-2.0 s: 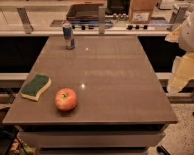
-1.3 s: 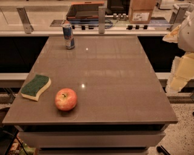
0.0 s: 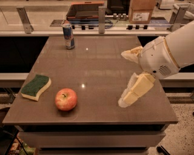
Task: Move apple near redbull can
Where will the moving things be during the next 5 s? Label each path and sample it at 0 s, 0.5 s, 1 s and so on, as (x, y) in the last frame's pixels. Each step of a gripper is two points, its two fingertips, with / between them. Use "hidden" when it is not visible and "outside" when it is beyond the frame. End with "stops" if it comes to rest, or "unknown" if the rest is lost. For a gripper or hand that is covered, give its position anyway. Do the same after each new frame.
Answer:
white gripper with yellow fingers: (122, 104)/(122, 54) (107, 106)/(113, 58) (98, 109)/(107, 59) (95, 108)/(104, 60) (85, 109)/(95, 63) (77, 112)/(87, 66) (70, 116)/(80, 71) (64, 117)/(73, 75) (59, 115)/(67, 79) (57, 110)/(63, 84) (55, 108)/(61, 86)

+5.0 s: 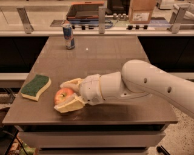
red apple: (65, 99) (65, 98) (66, 94) (75, 78) (85, 60) (90, 48) (92, 41) (87, 39) (84, 39) (81, 41) (80, 44)
white gripper with yellow fingers: (55, 108)/(61, 86) (55, 107)/(60, 85) (57, 103)/(62, 81) (66, 84)/(72, 66) (77, 63)/(84, 48) (82, 49)/(90, 38) (83, 41)/(92, 31) (79, 39)/(88, 30) (75, 39)/(84, 31) (73, 41)/(82, 33) (72, 44)/(82, 36)

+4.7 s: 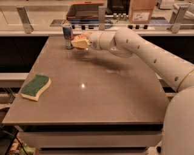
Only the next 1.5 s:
red apple: (80, 42) (81, 45) (81, 48) (80, 48)
white gripper with yellow fingers: (72, 42)/(81, 34) (72, 45)/(82, 37) (72, 47)/(82, 39) (72, 47)/(81, 39)

